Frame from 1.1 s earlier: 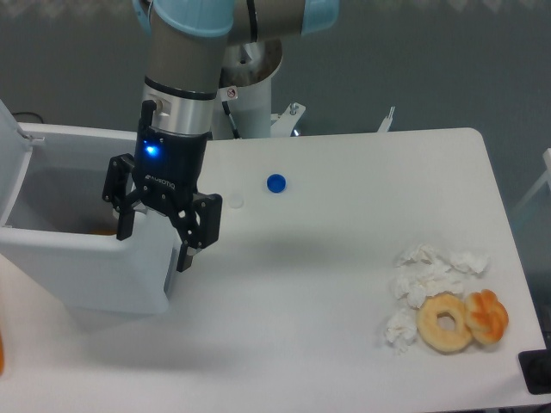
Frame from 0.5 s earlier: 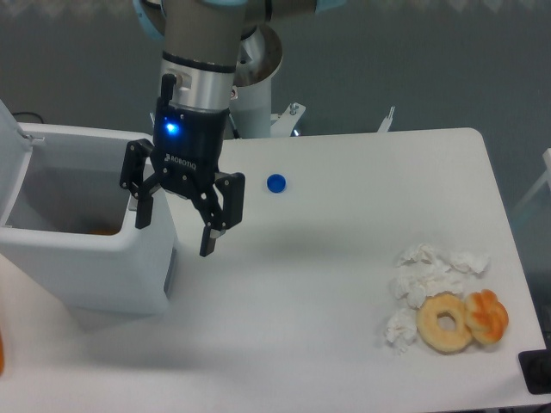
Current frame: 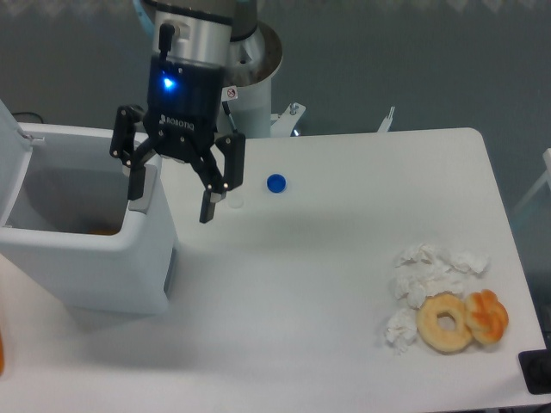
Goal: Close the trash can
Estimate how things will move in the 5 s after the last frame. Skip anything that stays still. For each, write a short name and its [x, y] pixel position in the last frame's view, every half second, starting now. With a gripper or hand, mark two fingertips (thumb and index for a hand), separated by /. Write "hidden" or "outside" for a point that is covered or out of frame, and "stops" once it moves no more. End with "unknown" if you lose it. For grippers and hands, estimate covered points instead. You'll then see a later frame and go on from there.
white trash can lid: [9, 159] [9, 159] [9, 159] [9, 159] [9, 159] [9, 159] [9, 159] [9, 157] [15, 153] [28, 155] [43, 168]
gripper: [203, 215]/[136, 195] [188, 190]/[113, 172] [93, 149]/[10, 111] outside outside outside outside outside outside [6, 162]/outside [48, 176]/outside

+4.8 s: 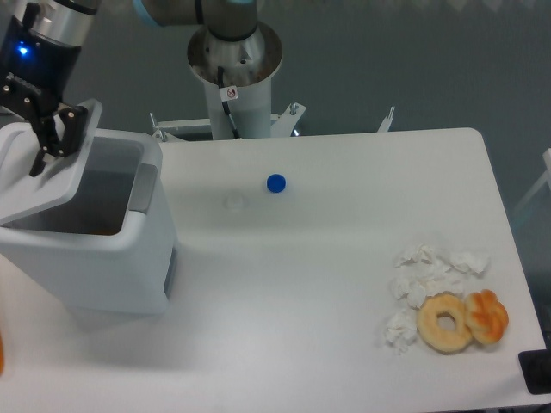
white trash can lid: [41, 165] [47, 173] [53, 176] [59, 178] [63, 180] stops
human hand: outside outside outside outside outside outside outside outside outside [93, 336]/[100, 300] [79, 221]/[124, 167]
gripper: [36, 174]/outside [68, 183]/[1, 149] [82, 190]/[19, 157] [89, 196]/[29, 163] [93, 200]/[34, 168] [98, 199]/[39, 168] [95, 190]/[36, 158] [121, 185]/[57, 155] [257, 180]/[186, 166] [396, 178]/[329, 172] [447, 163]/[388, 155]

